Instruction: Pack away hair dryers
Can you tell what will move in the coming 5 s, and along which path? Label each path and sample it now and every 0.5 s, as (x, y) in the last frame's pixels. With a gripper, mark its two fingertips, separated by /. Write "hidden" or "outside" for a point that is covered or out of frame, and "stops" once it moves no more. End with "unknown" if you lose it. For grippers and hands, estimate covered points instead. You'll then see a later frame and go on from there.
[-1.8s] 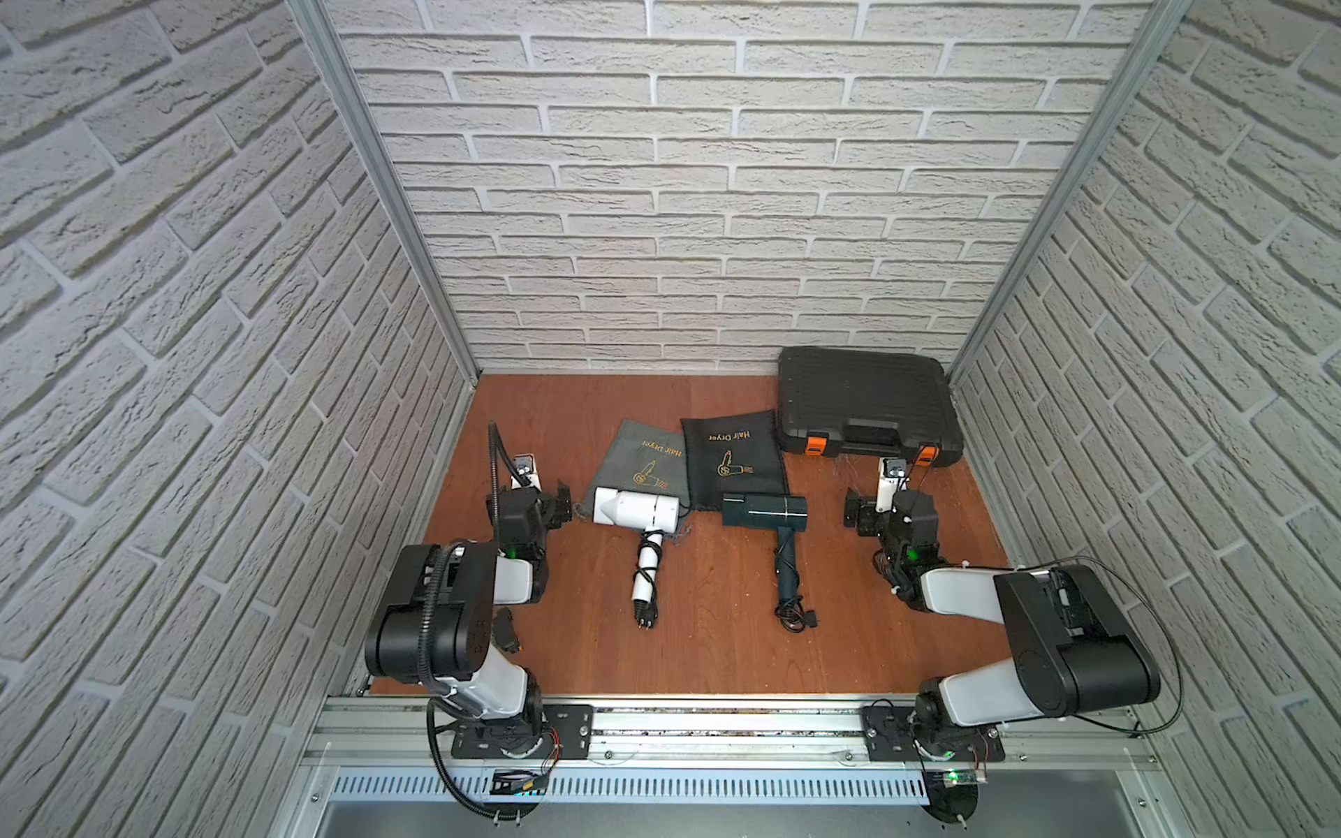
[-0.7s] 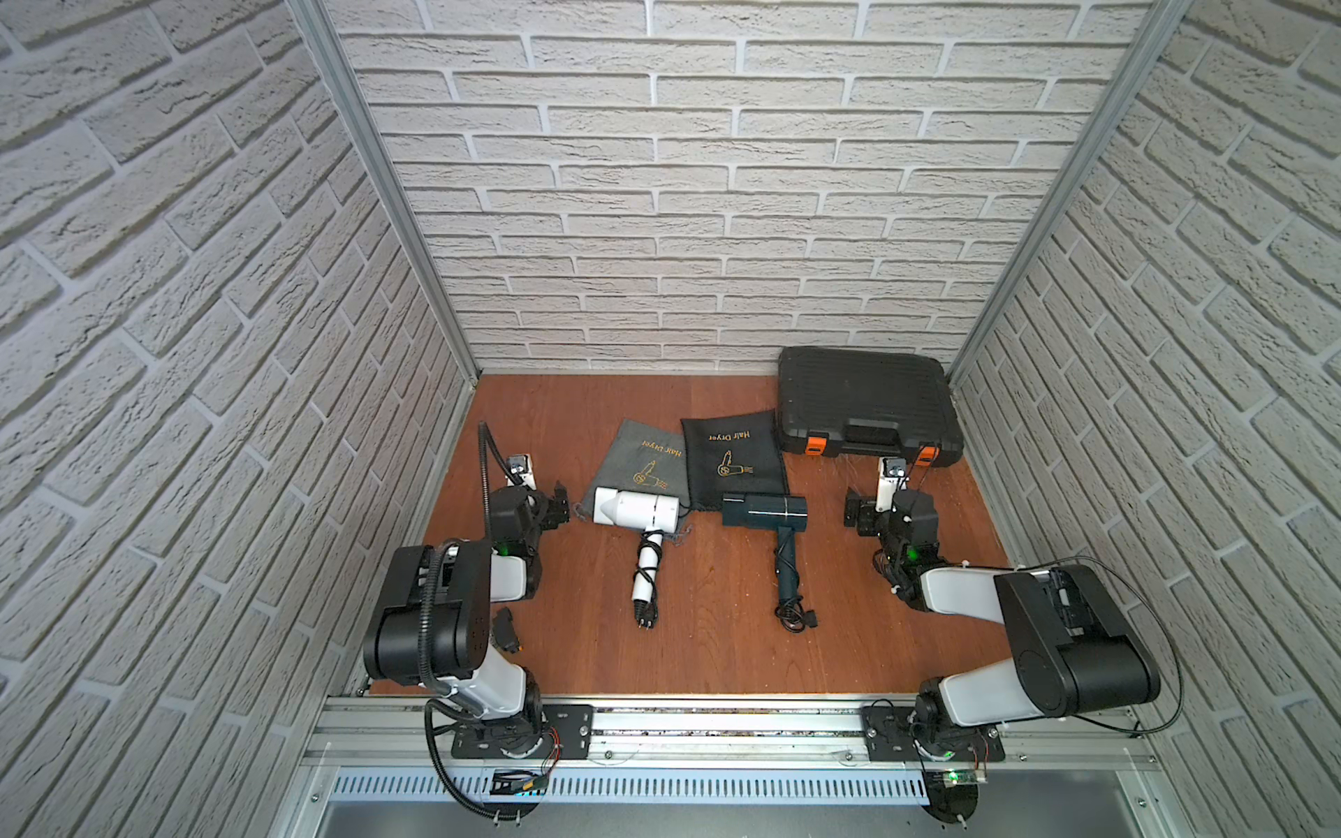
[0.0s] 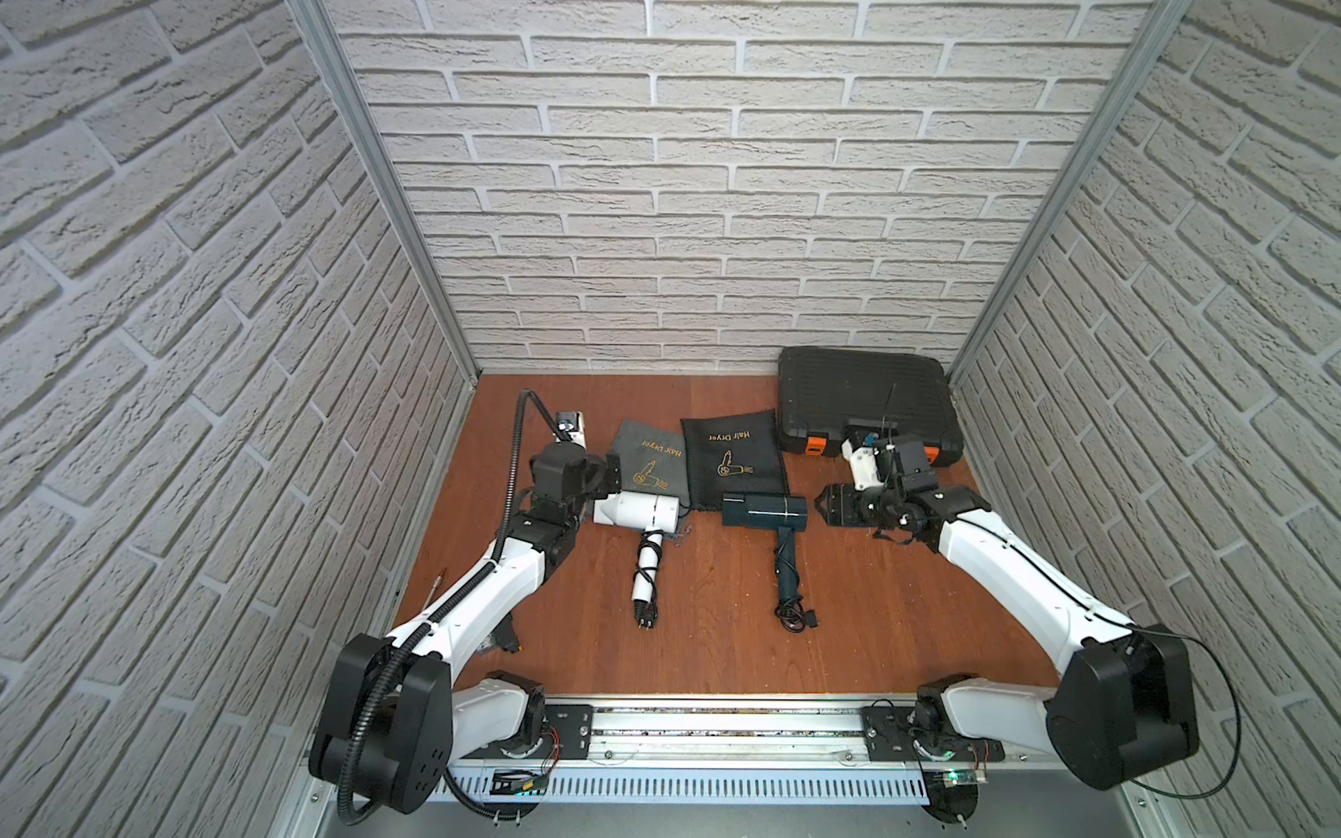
dark teal hair dryer: (777, 543) (777, 543) (781, 543) (784, 544) (776, 538) (759, 533) (748, 530) (748, 530) (752, 532) (754, 526) (753, 517)
robot's left gripper: (556, 454)/(610, 453) (603, 465)/(655, 475) (608, 474)/(658, 486) (607, 473)/(659, 484) (603, 452)/(651, 456) (677, 447)/(708, 458) (712, 470)/(737, 489) (724, 490)/(742, 508) (734, 500)/(749, 512) (737, 488)/(757, 495) (735, 484)/(760, 489)
robot's right gripper: (816, 503)/(848, 503) (784, 575)/(822, 572) (773, 576)/(806, 574) (779, 569)/(795, 568) (785, 554)/(800, 548) (767, 563)/(779, 549) (758, 560)/(768, 545) (758, 552)/(769, 537) (761, 555)/(774, 543) (760, 535)/(774, 528) (753, 523)/(768, 521)

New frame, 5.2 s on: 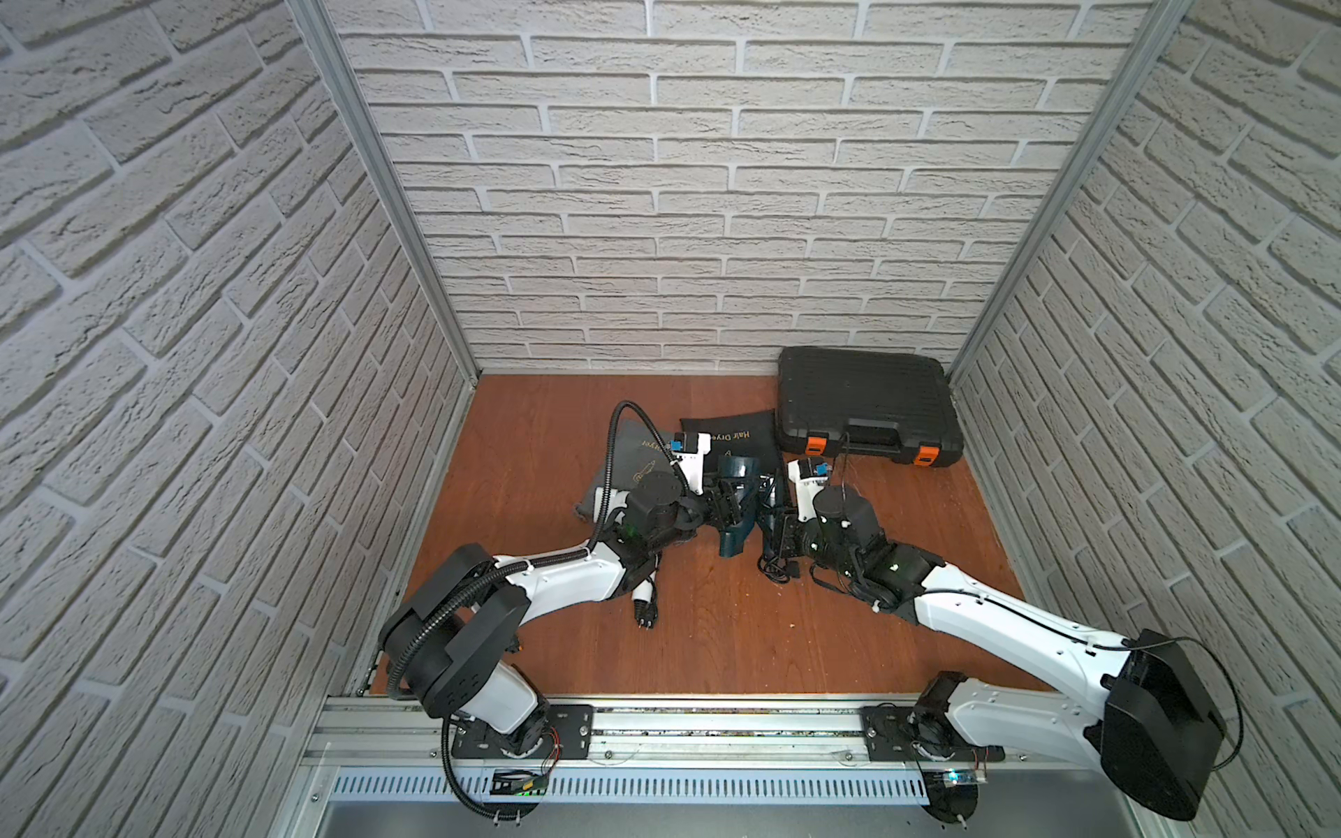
dark teal hair dryer: (752, 513) (746, 517) (735, 517) (730, 517) (738, 516) (743, 512) (742, 510) (745, 512) (757, 515) (799, 522) (842, 530)
robot's left gripper: (736, 479)/(761, 483) (731, 487)/(756, 489) (729, 491)/(754, 491) (708, 481)/(734, 481) (722, 482)/(745, 485) (727, 473)/(749, 477) (728, 474)/(749, 477) (729, 475)/(750, 478) (734, 477)/(753, 480) (717, 468)/(753, 475) (717, 465)/(741, 475)
robot's right gripper: (752, 515)/(766, 514) (749, 522)/(763, 522) (750, 526)/(765, 526) (754, 512)/(785, 505) (749, 528)/(769, 520) (745, 524)/(752, 520) (745, 523)/(754, 521) (748, 520)/(760, 516) (750, 517)/(759, 515) (783, 511)/(794, 511) (844, 525)/(855, 533)

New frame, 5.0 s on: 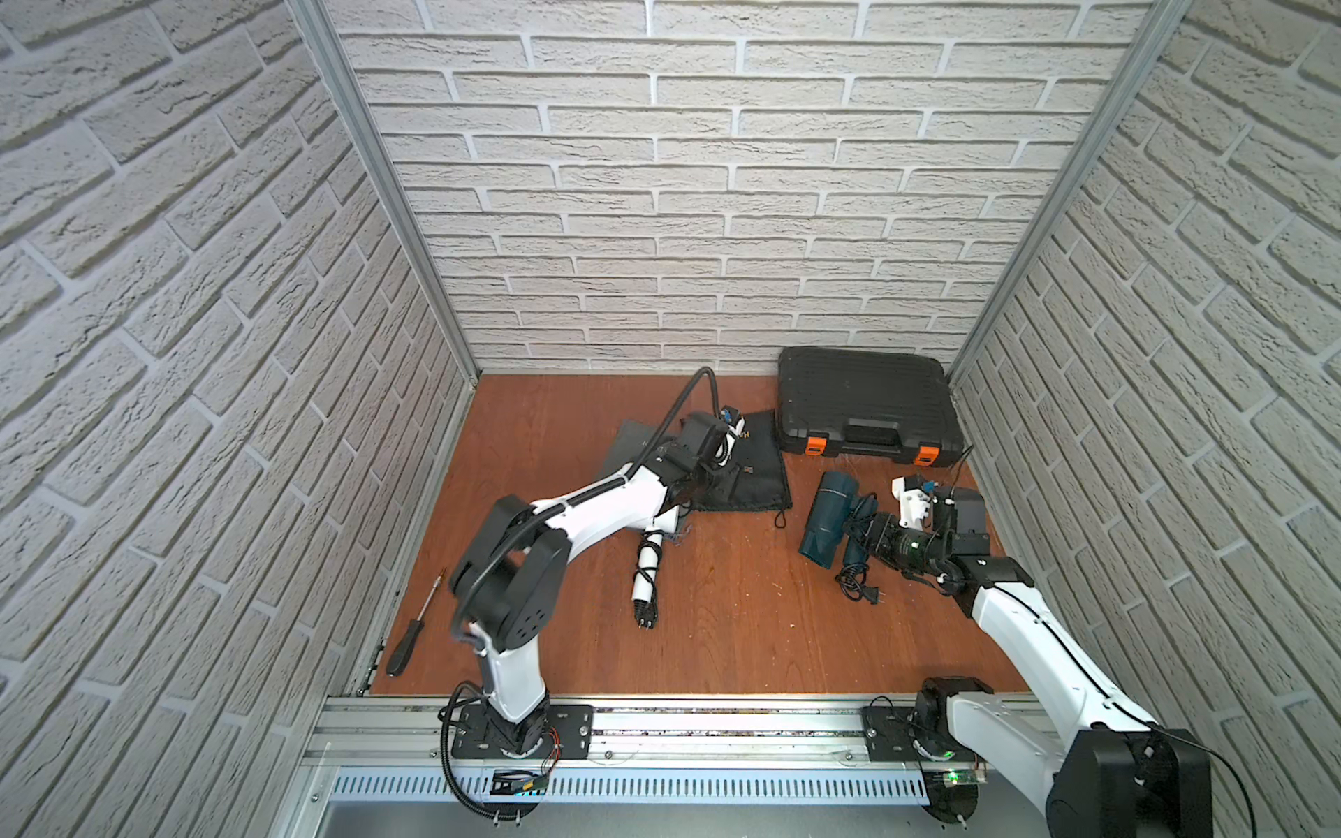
dark teal hair dryer: (842, 530) (853, 533) (853, 536) (852, 543) (850, 556) (849, 563) (848, 564) (847, 564) (846, 564) (846, 564) (824, 570)
black drawstring pouch: (733, 459) (736, 461) (738, 461) (741, 465) (750, 475) stops
robot's left gripper: (717, 465)/(741, 475) (715, 492)/(730, 507) (719, 500)/(733, 516) (731, 510)/(733, 512) (760, 519)/(761, 520) (759, 522)/(771, 534) (757, 525)/(758, 526) (749, 519)/(765, 537) (750, 524)/(762, 538) (753, 531)/(754, 532) (762, 501)/(763, 502)
robot's right gripper: (844, 525)/(855, 533) (855, 530)/(867, 539) (855, 533)/(867, 542) (856, 536)/(867, 544) (853, 556)/(865, 564) (852, 558)/(864, 566) (851, 558)/(862, 566) (849, 559)/(861, 567) (849, 559)/(861, 567) (848, 558)/(860, 566) (824, 567)/(836, 572)

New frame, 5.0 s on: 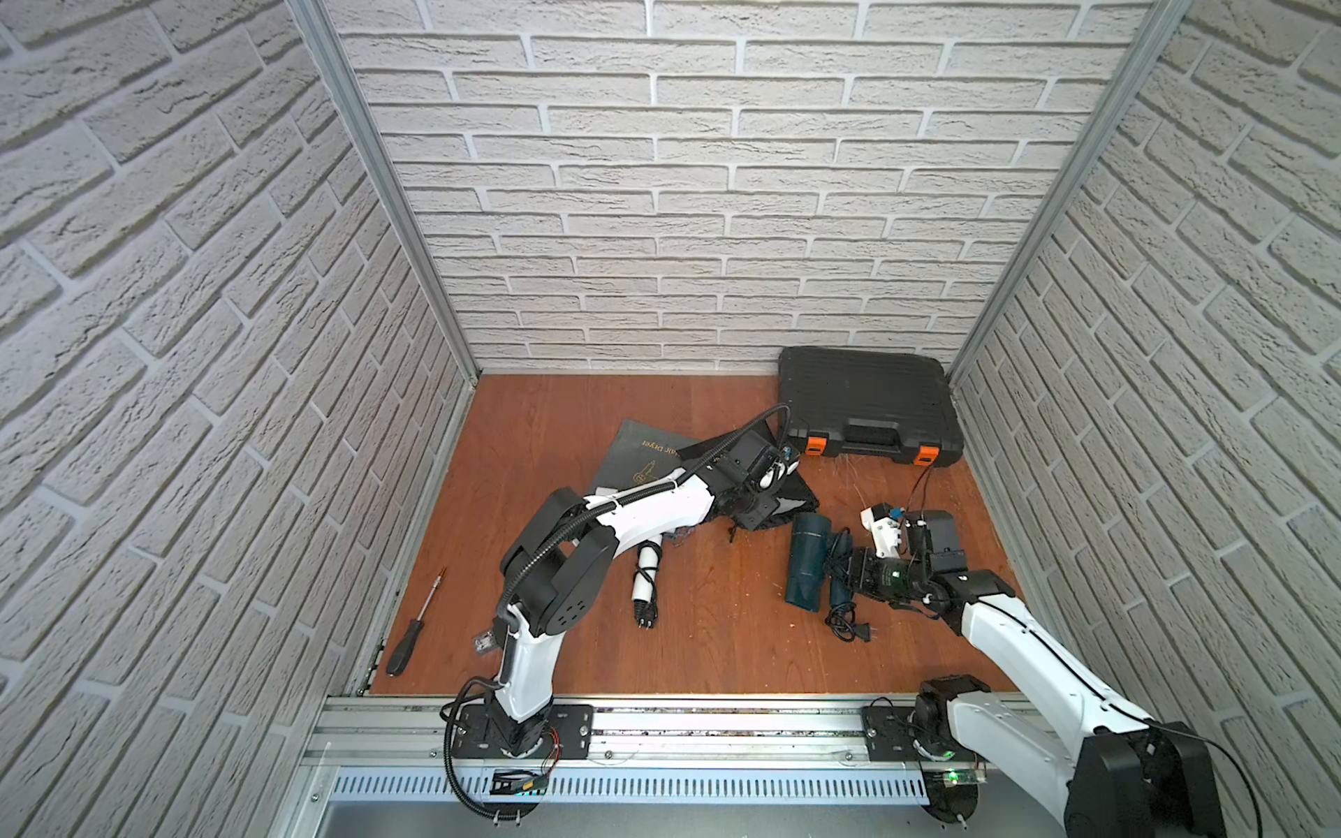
dark teal hair dryer: (824, 570) (800, 568) (790, 561) (789, 555) (788, 549) (795, 542) (797, 537) (797, 531) (793, 527) stops
black drawstring pouch: (754, 476) (758, 480) (758, 488) (761, 491) (763, 494) (765, 504) (766, 511) (772, 508) stops
robot's left gripper: (762, 501)/(763, 502) (776, 504)/(777, 505) (784, 506)/(785, 507) (801, 499)/(802, 501) (789, 509)/(790, 511) (780, 528)/(781, 529) (783, 539)/(784, 541) (803, 537)/(804, 538) (805, 534)/(806, 535) (793, 542)/(794, 543) (801, 551)/(802, 553)
robot's right gripper: (824, 567)/(836, 572) (799, 567)/(812, 569) (789, 557)/(801, 559) (784, 555)/(797, 556) (789, 540)/(801, 543) (796, 532)/(805, 538) (805, 524)/(813, 534) (801, 515)/(811, 525) (780, 514)/(789, 522) (792, 502)/(799, 511) (796, 500)/(805, 510)

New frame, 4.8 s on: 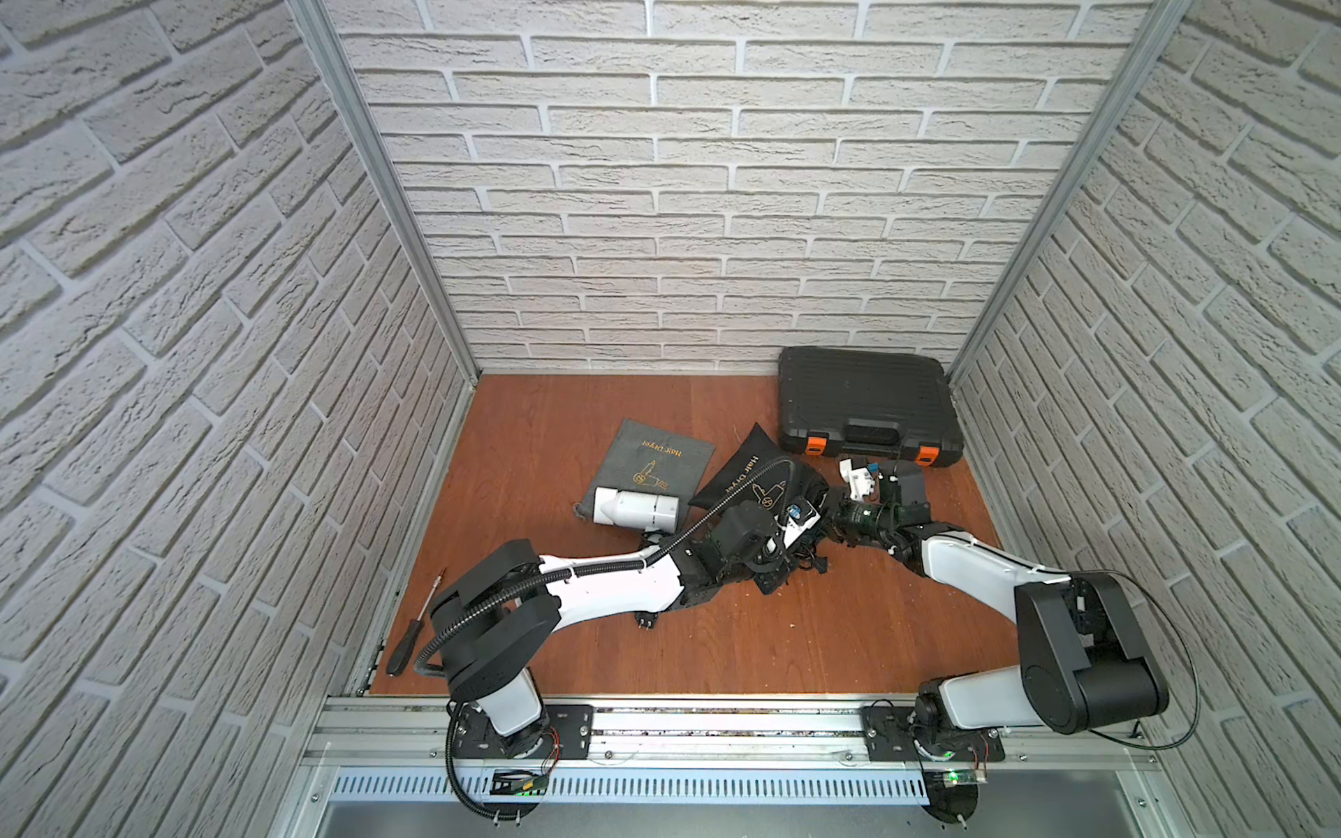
robot's left gripper: (796, 548)/(797, 549) (805, 551)/(806, 552) (814, 551)/(815, 553) (814, 549)/(815, 550) (825, 549)/(826, 550) (816, 544)/(817, 546) (789, 528)/(790, 529) (771, 511)/(772, 511) (767, 509)/(769, 510) (770, 518)/(771, 519) (774, 522)/(776, 523)
robot's right gripper: (795, 501)/(802, 511) (800, 499)/(808, 510) (794, 503)/(802, 514) (795, 485)/(803, 499) (795, 486)/(801, 501) (787, 488)/(793, 503) (779, 484)/(794, 508) (780, 499)/(801, 520) (791, 500)/(808, 516) (852, 486)/(869, 505) (834, 504)/(851, 521)

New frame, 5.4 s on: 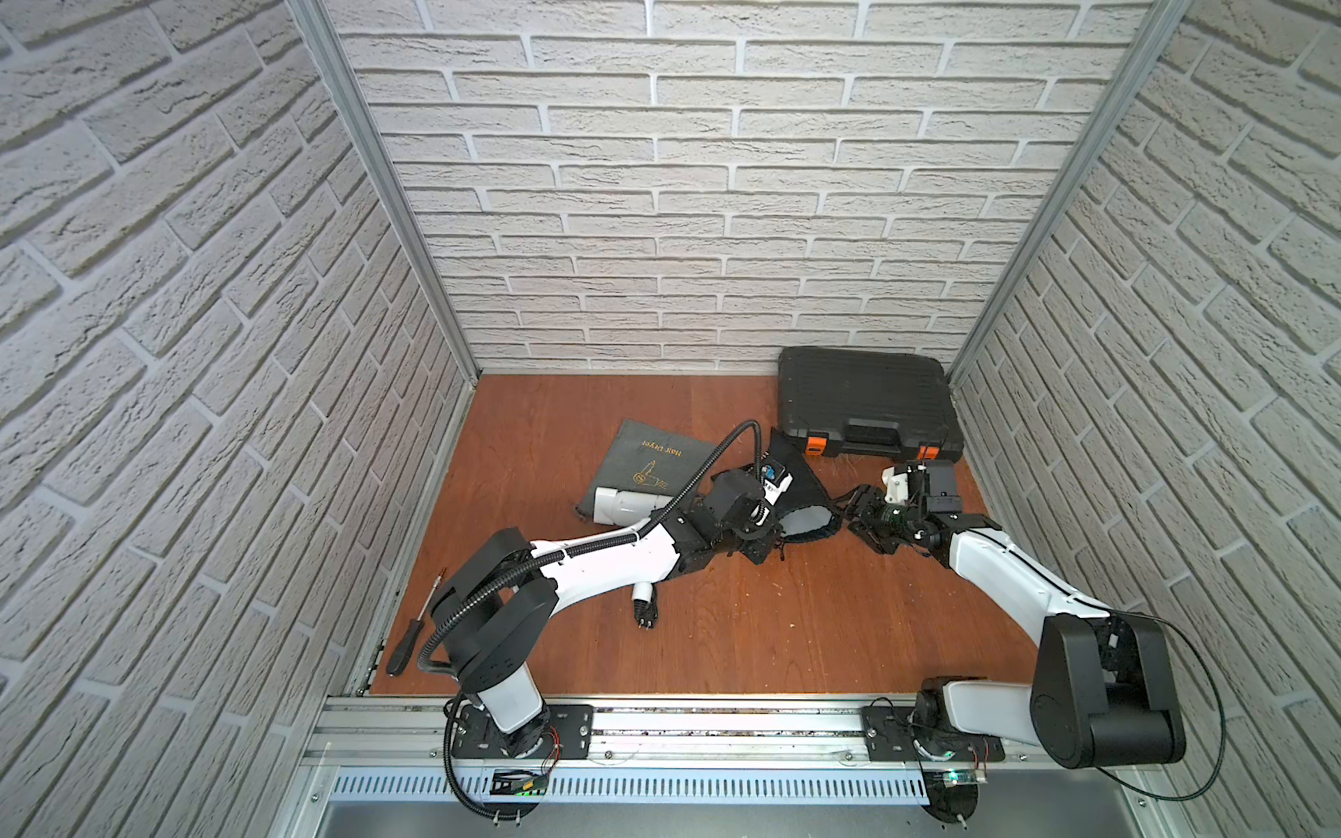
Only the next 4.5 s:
black drawstring pouch: (786, 494) (790, 499) (796, 503) (800, 507) (802, 510) stops
robot's left gripper: (775, 524)/(776, 525) (789, 528)/(790, 529) (803, 538)/(804, 539) (815, 537)/(816, 539) (819, 539)/(820, 540) (820, 541)/(821, 542) (823, 546)/(824, 547) (814, 547)/(815, 548) (805, 544)/(806, 546) (789, 542)/(790, 543)
robot's right gripper: (831, 503)/(848, 524) (848, 506)/(856, 538) (859, 500)/(859, 535) (862, 502)/(858, 537) (857, 515)/(855, 542) (868, 509)/(865, 540) (868, 511)/(867, 519) (881, 521)/(881, 522) (880, 508)/(881, 512) (883, 510)/(883, 510)

